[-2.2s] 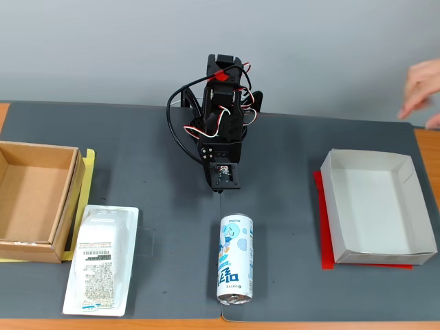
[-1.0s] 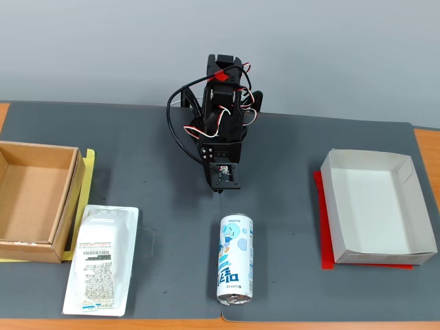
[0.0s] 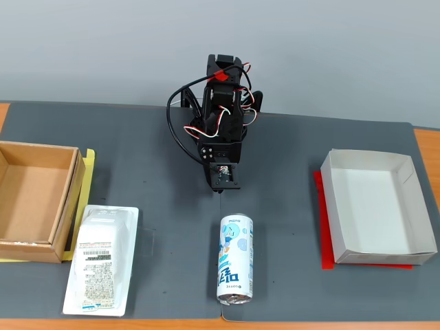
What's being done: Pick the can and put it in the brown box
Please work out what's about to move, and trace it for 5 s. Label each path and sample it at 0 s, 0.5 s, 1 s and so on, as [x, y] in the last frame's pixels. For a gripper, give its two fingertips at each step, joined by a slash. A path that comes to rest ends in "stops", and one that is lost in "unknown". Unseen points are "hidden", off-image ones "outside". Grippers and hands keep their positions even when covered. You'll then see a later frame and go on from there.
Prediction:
gripper: [217, 194]/[217, 193] [217, 193]/[217, 193] [217, 193]/[217, 193] [217, 193]/[217, 193] [219, 198]/[219, 198] [244, 215]/[244, 215] [245, 233]/[245, 233] [255, 247]/[254, 247] [255, 250]/[219, 250] [251, 255]/[217, 254] [255, 261]/[222, 261]

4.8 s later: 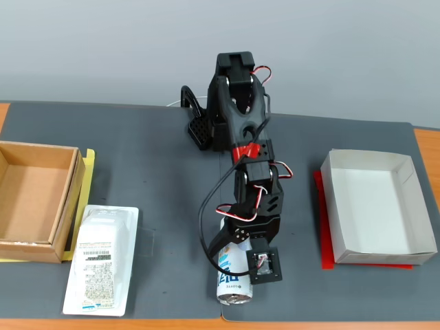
white and blue drink can: [236, 258] [236, 258] [236, 258] [236, 259] [237, 260] [238, 261] [173, 232] [59, 159] [28, 171] [15, 177] [17, 184]
gripper: [254, 258]/[220, 259] [253, 262]/[220, 262] [251, 263]/[218, 263] [245, 266]/[212, 264] [244, 268]/[227, 267] [249, 266]/[231, 267] [180, 234]/[159, 233] [69, 167]/[50, 155] [27, 182]/[8, 172] [20, 187]/[2, 181] [22, 189]/[0, 182]

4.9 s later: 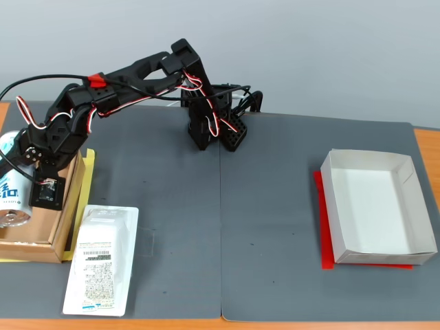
white and blue drink can: [14, 179] [25, 206] [43, 206] stops
gripper: [22, 189]/[4, 183] [23, 188]/outside [53, 181]/[51, 180] [92, 156]/[92, 156] [164, 161]/[164, 161] [218, 166]/[218, 166] [217, 192]/[216, 192] [215, 203]/[214, 203] [216, 194]/[215, 194] stops

